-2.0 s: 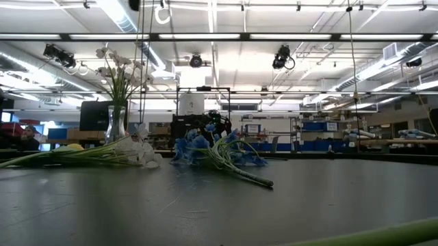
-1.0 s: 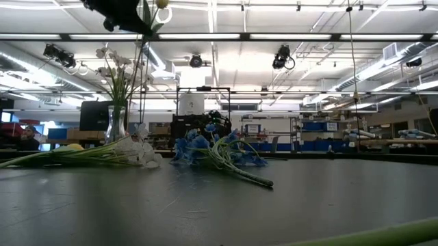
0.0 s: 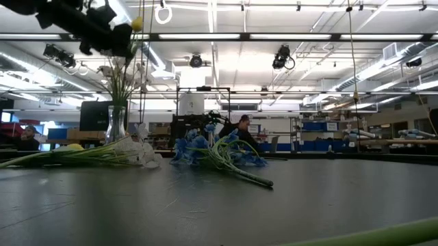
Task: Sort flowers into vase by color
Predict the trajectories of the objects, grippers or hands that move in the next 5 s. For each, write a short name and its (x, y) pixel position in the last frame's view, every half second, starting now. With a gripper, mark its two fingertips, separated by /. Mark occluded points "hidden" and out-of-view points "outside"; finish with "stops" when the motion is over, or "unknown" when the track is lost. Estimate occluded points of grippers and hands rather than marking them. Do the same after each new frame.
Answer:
yellow tulip: (128, 66) (125, 77) (123, 88) (123, 93) stops
left gripper: (133, 57)/(131, 53) (132, 64)/(131, 60) (132, 71)/(130, 68) (130, 64)/(131, 61) (128, 49)/(134, 45) (144, 30)/(153, 21) outside outside outside outside outside

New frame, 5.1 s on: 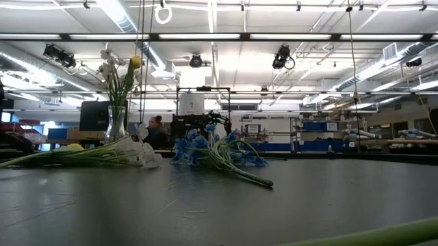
left gripper: outside outside outside outside (176, 26)/(175, 3) (133, 66)/(144, 47) (131, 65)/(142, 45) (117, 70)/(131, 54) (97, 79)/(113, 67) (84, 79)/(105, 66) (51, 105)/(77, 101)
right gripper: outside outside outside outside outside outside (233, 23)/(237, 29) (230, 42)/(235, 47) (231, 72)/(238, 79) (255, 92)/(266, 100) (249, 86)/(263, 96)

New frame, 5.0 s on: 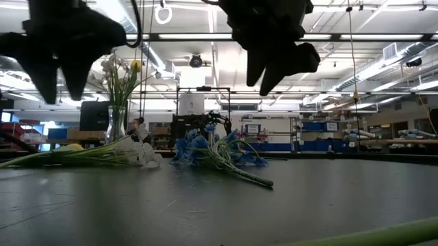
yellow tulip: (45, 154) (45, 154) (48, 155) (64, 146) (96, 97) (129, 49) (157, 10) (169, 10) (180, 10) (185, 10) (188, 12)
white flower bunch: (111, 154) (111, 154) (112, 154) (117, 155) (121, 155) (126, 155) (130, 155) stops
left gripper: (51, 105)/(77, 101) (11, 153)/(41, 148) (30, 159)/(54, 159) (47, 169)/(56, 168) outside outside outside outside outside outside outside
right gripper: (249, 86)/(263, 96) (246, 77)/(259, 89) (246, 71)/(261, 85) (246, 68)/(261, 83) outside outside outside outside outside outside outside

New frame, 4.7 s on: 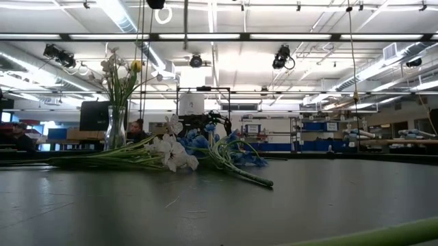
yellow tulip: (186, 11) (189, 12) (182, 11) (170, 12) (144, 12) (132, 24) (125, 39) (123, 59) (121, 72) (120, 80) (118, 87)
left gripper: outside outside outside outside outside (132, 23)/(131, 19) (130, 34)/(129, 31) (128, 55)/(127, 53) (127, 70)/(126, 67) (127, 79)/(125, 76) (113, 77)/(123, 75)

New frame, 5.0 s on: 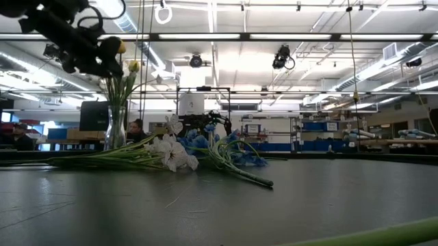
yellow tulip: (118, 87) (113, 79) (105, 86) stops
left gripper: (112, 77)/(123, 75) (107, 46)/(117, 42) (102, 66)/(118, 63) (90, 38)/(107, 35) (94, 7)/(105, 7) (165, 1)/(163, 0) (186, 2)/(181, 0) (208, 7)/(199, 0) (218, 12)/(207, 0) (218, 7)/(207, 0) (216, 8)/(204, 0)

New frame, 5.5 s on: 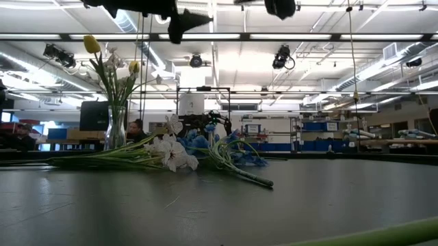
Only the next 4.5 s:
white flower bunch: (130, 155) (130, 155) (130, 155) (130, 155) (146, 154) (176, 119) (195, 63) (201, 20) (193, 19) (198, 19)
blue flower bunch: (219, 154) (219, 154) (219, 154) (219, 154) (224, 155) (231, 156) stops
left gripper: (214, 19)/(198, 0) (153, 79)/(148, 53) (99, 93)/(95, 70) (79, 74)/(71, 49) (67, 78)/(61, 53) (80, 78)/(75, 64) (111, 62)/(111, 56) (146, 42)/(153, 39) (169, 50)/(174, 46) (168, 46)/(172, 42)
right gripper: (230, 0)/(234, 3) (206, 47)/(213, 57) (144, 85)/(153, 96) (82, 122)/(86, 128) (109, 161)/(116, 164) (153, 129)/(159, 131) (187, 79)/(193, 81) (208, 41)/(214, 44) stops

